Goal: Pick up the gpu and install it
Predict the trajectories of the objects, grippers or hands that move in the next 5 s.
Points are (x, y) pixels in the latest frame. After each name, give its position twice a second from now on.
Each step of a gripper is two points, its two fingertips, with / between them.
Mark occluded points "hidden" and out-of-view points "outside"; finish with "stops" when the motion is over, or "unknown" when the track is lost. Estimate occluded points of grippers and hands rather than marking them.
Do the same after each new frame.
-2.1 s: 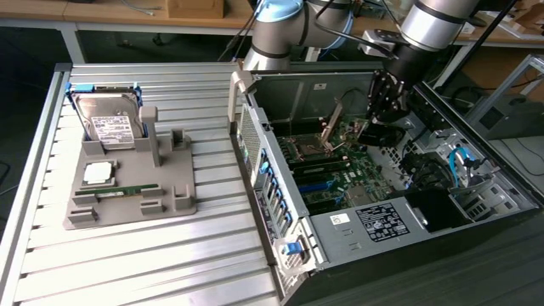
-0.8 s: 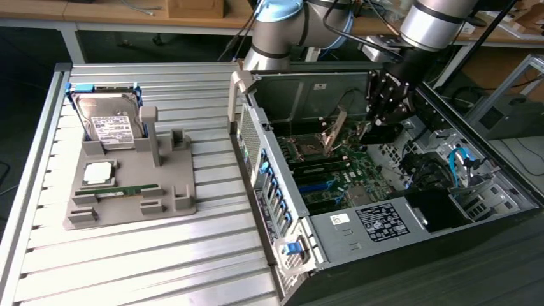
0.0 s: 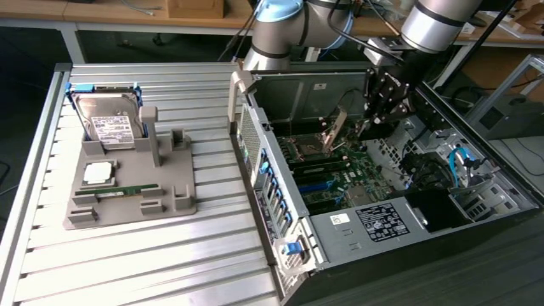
graphics card: (363, 128) (361, 126) (360, 125) (361, 126) (361, 128) (363, 130) (364, 133) (366, 135) (366, 138) stops
gripper: (365, 122)/(370, 128) (362, 117)/(366, 123) (362, 116)/(366, 123) (362, 117)/(366, 124) (364, 121)/(368, 127) (365, 123)/(368, 130) (365, 125)/(369, 132) (366, 128)/(370, 135) (366, 130)/(370, 137) (366, 132)/(370, 139) (367, 134)/(371, 141)

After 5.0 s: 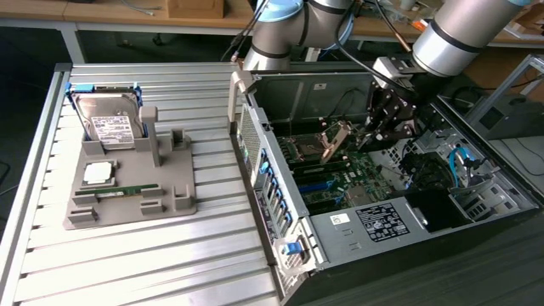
graphics card: (366, 141) (366, 143) (366, 144) (365, 146) (364, 147) (363, 147) (361, 148) (358, 149) (355, 149) (352, 150) (349, 150)
gripper: (367, 134)/(371, 141) (366, 136)/(371, 143) (366, 138)/(370, 145) (366, 140)/(370, 147) (365, 141)/(369, 148) (364, 143)/(368, 150) (362, 143)/(366, 151) (359, 144)/(363, 152) (356, 145)/(360, 153) (353, 146)/(357, 153) (351, 147)/(355, 154)

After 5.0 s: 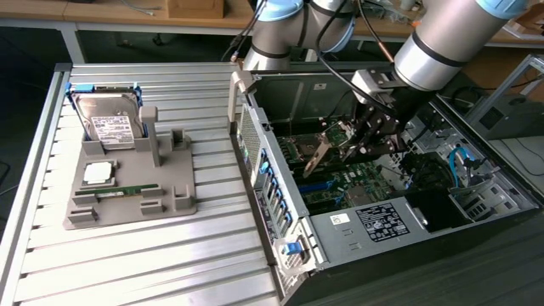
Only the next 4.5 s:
graphics card: (349, 150) (346, 150) (342, 150) (337, 150) (334, 152) (333, 154) (334, 156) (334, 159) (332, 163) (329, 167)
gripper: (351, 147)/(355, 154) (347, 148)/(351, 155) (343, 148)/(347, 156) (337, 149)/(341, 157) (330, 151)/(334, 159) (330, 152)/(333, 160) (331, 156)/(335, 164) (331, 158)/(334, 166) (330, 161)/(333, 168) (324, 163)/(327, 171)

